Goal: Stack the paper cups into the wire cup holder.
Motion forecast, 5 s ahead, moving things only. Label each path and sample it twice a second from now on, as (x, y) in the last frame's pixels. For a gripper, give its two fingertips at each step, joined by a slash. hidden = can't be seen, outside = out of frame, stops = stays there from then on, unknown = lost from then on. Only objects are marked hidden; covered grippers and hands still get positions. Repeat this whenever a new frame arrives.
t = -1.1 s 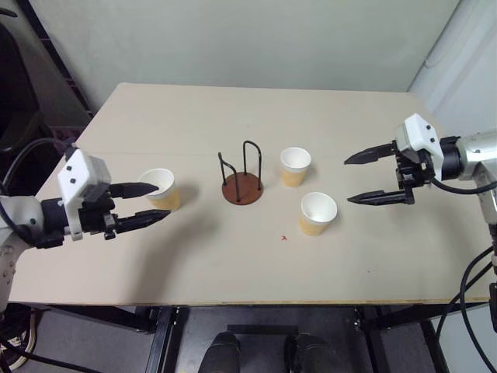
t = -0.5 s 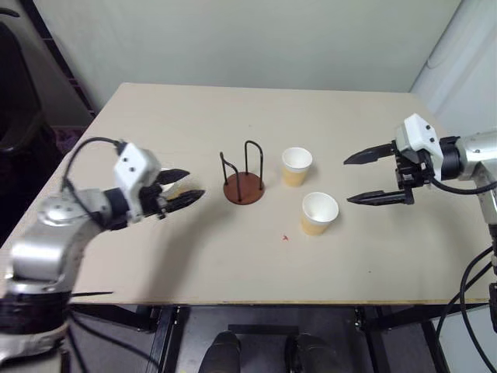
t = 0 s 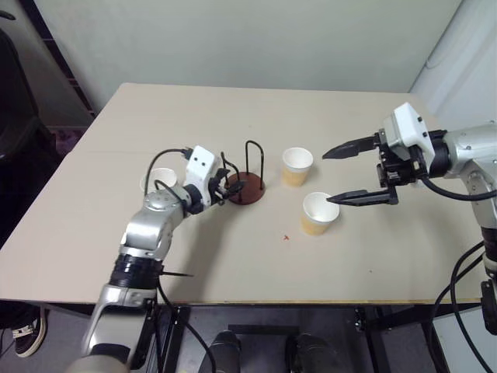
wire cup holder with round wooden base: (241, 179) (244, 185) (256, 223) (287, 229) (286, 229) (286, 229) (283, 230) (280, 230) (275, 231) stops
white and tan paper cup: (319, 214) (321, 214) (324, 215) (323, 214) (323, 213) (323, 213) (336, 187) (349, 161) (331, 137) (301, 185) (276, 223)
white and tan paper cup: (297, 166) (298, 167) (301, 167) (299, 167) (296, 168) (294, 168) (291, 168) (288, 167) (283, 166) stops
white and tan paper cup: (162, 190) (165, 190) (167, 190) (165, 190) (162, 193) (160, 195) (155, 196) (151, 196) (146, 198) stops
left gripper: (231, 170)/(246, 183) (250, 176)/(252, 179) (265, 213)/(266, 216) (297, 221)/(297, 225) (283, 223)/(289, 239) (260, 219)/(273, 243) (236, 202)/(247, 230) (212, 185)/(221, 218) (200, 176)/(208, 211) (205, 178)/(213, 212) (214, 174)/(223, 205)
right gripper: (322, 157)/(326, 200) (322, 161)/(325, 203) (328, 172)/(333, 214) (322, 191)/(331, 235) (323, 197)/(332, 239) (327, 204)/(335, 242) (342, 183)/(343, 212) (358, 162)/(350, 183) (347, 136)/(332, 157) (309, 170)/(308, 193) (279, 186)/(288, 213)

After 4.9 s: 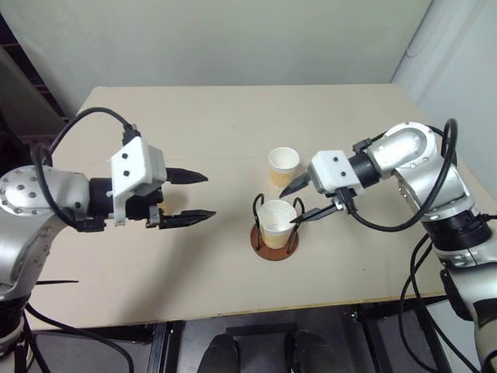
wire cup holder with round wooden base: (275, 231) (274, 229) (278, 232) (278, 232) (266, 226) (265, 228) (265, 228) (262, 228) (263, 229) (266, 229) (270, 228)
white and tan paper cup: (276, 223) (276, 222) (281, 225) (281, 225) (267, 221) (266, 222) (266, 222) (262, 223) (264, 224) (267, 223) (271, 223)
white and tan paper cup: (283, 166) (283, 166) (283, 166) (297, 115) (279, 178) (276, 186) (266, 215) (262, 216) (264, 217) (267, 217) (272, 216)
white and tan paper cup: (146, 198) (148, 200) (149, 200) (148, 200) (139, 200) (137, 202) (137, 202) (130, 203) (129, 202) (150, 191) (206, 177)
left gripper: (208, 180)/(217, 212) (236, 153)/(250, 177) (233, 159)/(248, 182) (200, 161)/(211, 191) (194, 186)/(197, 221) (194, 191)/(198, 225) (192, 194)/(196, 228) (143, 180)/(153, 211) (129, 197)/(136, 219) (152, 193)/(158, 204) (202, 184)/(207, 193)
right gripper: (280, 197)/(290, 222) (277, 145)/(282, 176) (277, 168)/(276, 178) (304, 116)/(294, 129) (289, 181)/(284, 196) (280, 192)/(277, 203) (272, 207)/(290, 232) (262, 113)/(266, 156) (249, 124)/(251, 168) (274, 136)/(280, 181) (321, 156)/(329, 201)

